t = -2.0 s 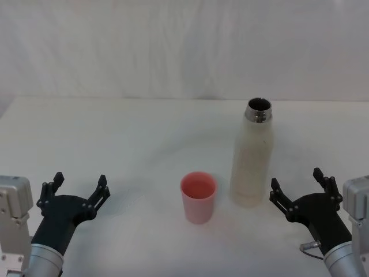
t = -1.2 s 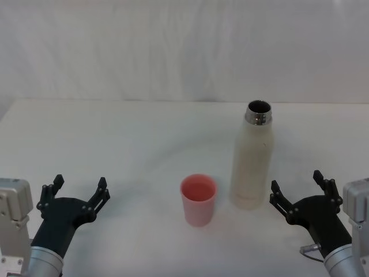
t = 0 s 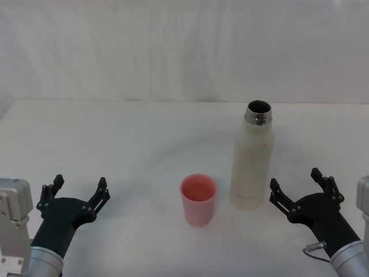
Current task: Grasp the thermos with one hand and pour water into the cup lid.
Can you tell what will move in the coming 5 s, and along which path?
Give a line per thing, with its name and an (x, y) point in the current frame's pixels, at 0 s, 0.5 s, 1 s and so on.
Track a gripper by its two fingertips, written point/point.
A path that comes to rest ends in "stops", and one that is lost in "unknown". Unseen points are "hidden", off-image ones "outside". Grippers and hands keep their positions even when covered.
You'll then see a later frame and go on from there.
robot's right gripper: (275, 180)/(314, 172) (265, 181)/(302, 170) (257, 178)/(293, 167) (253, 174)/(287, 163) (246, 171)/(280, 159) (244, 168)/(278, 155) (240, 164)/(274, 151) (237, 160)/(271, 147) (237, 158)/(270, 146) (237, 155)/(270, 143) (234, 154)/(267, 142)

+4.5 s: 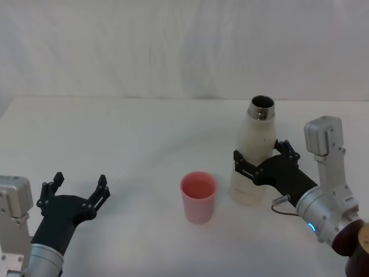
cream thermos with steel neck: (254, 153) (253, 154) (253, 155) (252, 155) (254, 153) (262, 148) (276, 145) (276, 147) (269, 155) (266, 162) (265, 163)
robot's right gripper: (237, 155)/(270, 143) (234, 154)/(267, 142) (233, 155)/(266, 143) (234, 154)/(266, 143) (235, 154)/(266, 142) (243, 146)/(276, 133) (257, 149)/(291, 129) (256, 155)/(287, 130) (248, 165)/(275, 137) (248, 170)/(272, 140) (248, 175)/(269, 143)

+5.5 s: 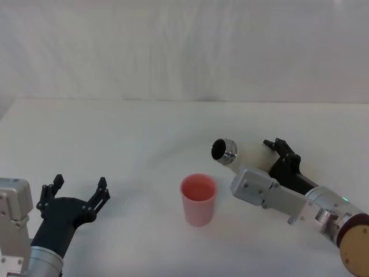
robot's right gripper: (249, 178)/(266, 145) (249, 181)/(265, 148) (249, 186)/(262, 152) (250, 186)/(261, 152) (251, 187)/(261, 153) (251, 186)/(260, 152) (251, 186)/(258, 152) (250, 186)/(257, 152) (250, 185)/(256, 150) stops

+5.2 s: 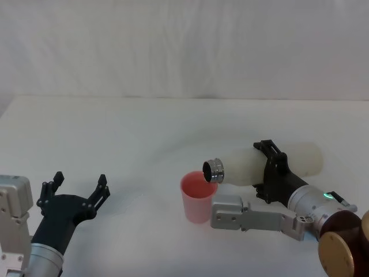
cream thermos with steel neck: (265, 164) (265, 163) (266, 164) (267, 164) (268, 163) (268, 162) (268, 161) (268, 160) (268, 158) (268, 156) (268, 154)
robot's right gripper: (253, 184)/(257, 150) (253, 184)/(257, 149) (255, 183)/(258, 148) (255, 183)/(257, 148) (256, 182)/(257, 147) (257, 182)/(258, 147) (257, 180)/(257, 146) (257, 179)/(257, 145) stops

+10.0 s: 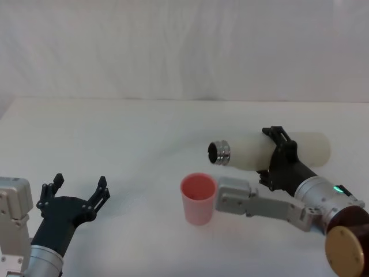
cream thermos with steel neck: (270, 151) (275, 145) (280, 139) (279, 132) (272, 127) (254, 131) (245, 135) (242, 138) (242, 139) stops
robot's right gripper: (257, 168)/(267, 133) (257, 160)/(277, 126) (261, 151)/(291, 124) (265, 136)/(299, 117) (252, 131)/(285, 117) (235, 133)/(266, 120) (228, 136)/(257, 125) (225, 138)/(255, 127) (225, 140)/(254, 129) (224, 141)/(252, 130) (222, 142)/(251, 131)

